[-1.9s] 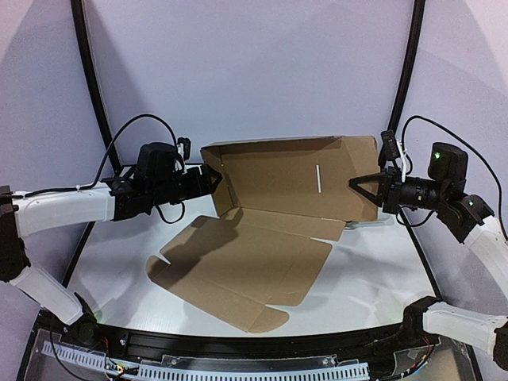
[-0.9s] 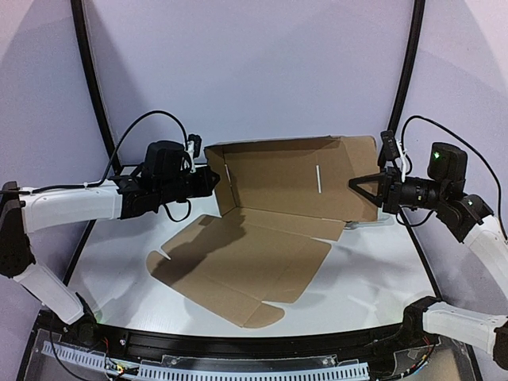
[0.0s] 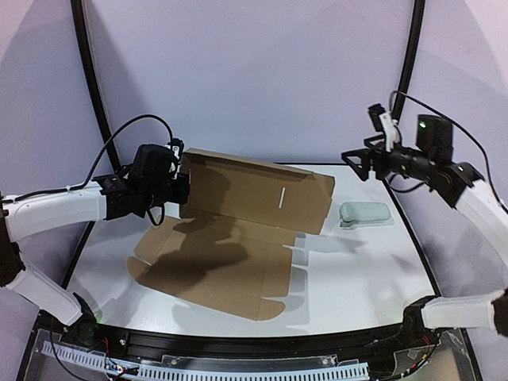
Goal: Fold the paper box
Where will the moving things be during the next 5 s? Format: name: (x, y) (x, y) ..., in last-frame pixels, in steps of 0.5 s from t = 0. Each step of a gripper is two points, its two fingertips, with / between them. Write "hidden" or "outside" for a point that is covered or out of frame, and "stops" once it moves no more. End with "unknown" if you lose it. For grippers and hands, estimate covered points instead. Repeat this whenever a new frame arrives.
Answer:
brown cardboard box: (233, 229) (229, 235) (229, 240) (230, 237) (230, 232) (228, 223) (233, 206) (240, 193) (242, 193) (243, 193) (246, 197)
left gripper: (190, 184)/(185, 183) (188, 188)/(183, 188) (188, 191)/(183, 190) (187, 191)/(182, 190) (183, 191)/(179, 190) (176, 189)/(171, 188) (171, 185)/(166, 184) (172, 178)/(168, 177) (174, 177)/(171, 176) (177, 178)/(173, 177) (182, 180)/(178, 179)
right gripper: (341, 154)/(342, 156) (306, 182)/(307, 184) (296, 190)/(297, 193) (280, 185)/(281, 187) (273, 174)/(275, 177) (298, 162)/(300, 165) (332, 169)/(332, 172) (317, 186)/(317, 189) (311, 183)/(311, 186) (308, 181)/(308, 184) (299, 174)/(298, 180)

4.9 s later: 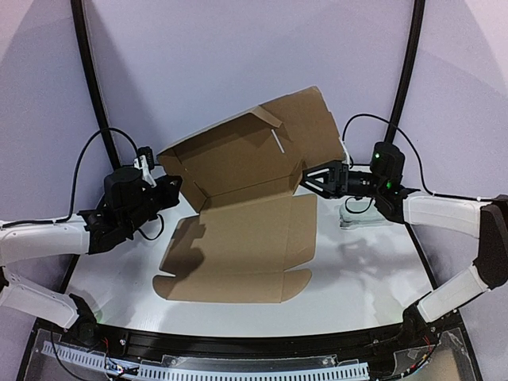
brown cardboard box: (246, 198) (242, 187) (243, 193) (241, 196) (239, 209) (238, 217) (234, 222) (225, 233) (219, 237) (223, 232) (227, 227)
left gripper: (182, 180)/(178, 179) (181, 178)/(177, 177) (180, 178)/(176, 178) (176, 182)/(173, 181) (177, 185)/(173, 185) (181, 186)/(177, 186) (183, 187)/(179, 187) (182, 191)/(178, 190) (179, 193)/(175, 193) stops
right gripper: (301, 175)/(300, 182) (285, 167)/(285, 171) (281, 173)/(281, 176) (307, 166)/(307, 169) (345, 146)/(345, 149) (330, 148)/(330, 152) (306, 160)/(306, 163) (275, 177)/(275, 180) (267, 187)/(267, 190) (265, 189)/(265, 192) (253, 186)/(253, 189)

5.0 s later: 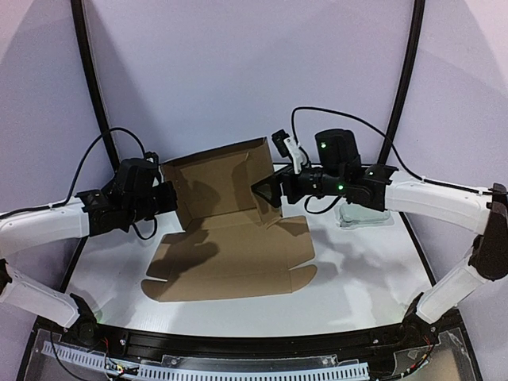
brown cardboard box: (228, 227) (235, 217) (236, 216) (237, 218) (242, 217) (247, 218) (245, 221) (242, 224) (241, 218) (235, 221) (236, 221)
right gripper: (252, 186)/(252, 189) (259, 174)/(259, 177) (257, 172)/(257, 175) (256, 173)/(256, 176) (264, 165)/(265, 168) (269, 167)/(271, 169) (260, 171)/(260, 175) (260, 192)/(260, 195) (266, 194)/(266, 198) (285, 178)/(285, 181) (323, 164)/(323, 167)

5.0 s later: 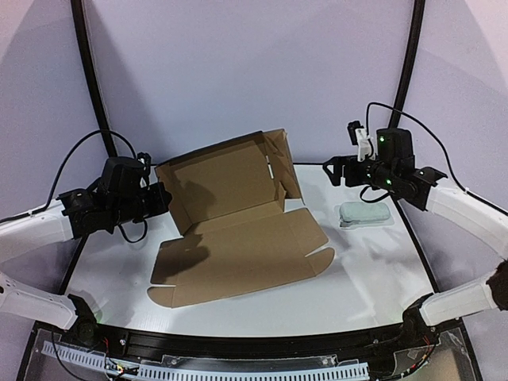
brown cardboard box: (236, 221) (233, 227) (230, 232) (221, 239) (224, 239) (232, 232) (239, 226) (247, 218) (251, 214) stops
left gripper: (172, 196)/(168, 195) (176, 196)/(172, 195) (178, 196)/(174, 195) (177, 198)/(173, 197) (180, 200)/(176, 199) (182, 201)/(178, 200) (184, 202)/(180, 201) (185, 203)/(181, 202) (187, 200)/(183, 199) stops
right gripper: (323, 164)/(323, 167) (300, 178)/(300, 182) (278, 193)/(278, 196) (272, 203)/(272, 206) (271, 204)/(271, 207) (270, 202)/(271, 205) (270, 200)/(271, 203) (271, 197)/(271, 200) (274, 190)/(275, 193) (276, 186)/(276, 189) (275, 184)/(276, 186)

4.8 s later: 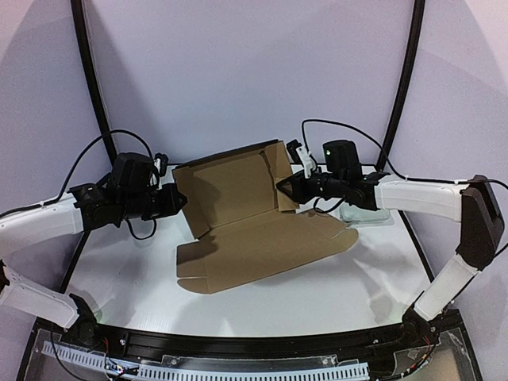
brown cardboard box: (253, 218) (255, 214) (257, 211) (254, 217) (255, 220) (258, 218) (255, 220) (251, 224) (245, 227) stops
left gripper: (187, 199)/(183, 198) (190, 199)/(186, 198) (191, 199)/(187, 198) (190, 201)/(186, 200) (190, 203)/(186, 203) (195, 202)/(191, 201) (200, 202)/(194, 202) (200, 206)/(194, 207) (195, 206)/(189, 206) stops
right gripper: (276, 184)/(276, 187) (274, 183)/(276, 185) (272, 180)/(274, 182) (270, 170)/(271, 173) (274, 166)/(276, 169) (271, 173)/(273, 175) (266, 177)/(269, 178) (266, 183)/(268, 184) (267, 178)/(268, 181) (268, 192)/(269, 195) (283, 192)/(283, 196)

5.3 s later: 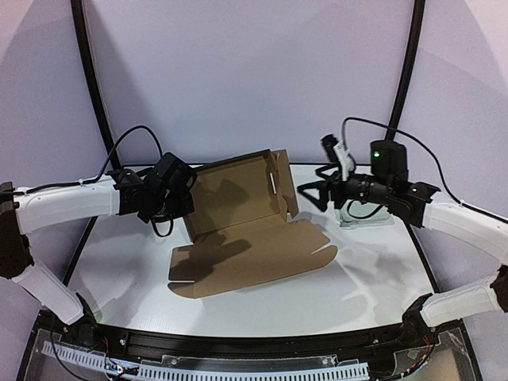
brown cardboard box: (246, 225) (246, 229) (245, 233) (244, 240) (244, 246) (246, 247) (251, 248) (252, 249) (249, 250) stops
left gripper: (193, 205)/(187, 205) (194, 206)/(188, 206) (194, 208)/(189, 208) (195, 215)/(190, 215) (196, 224)/(191, 224) (199, 228)/(193, 228) (202, 230)/(196, 230) (207, 231)/(201, 231) stops
right gripper: (298, 187)/(298, 190) (290, 192)/(290, 195) (282, 197)/(282, 200) (276, 206)/(276, 209) (273, 214)/(273, 216) (275, 213)/(277, 215) (281, 214)/(284, 215) (283, 222)/(288, 221) stops

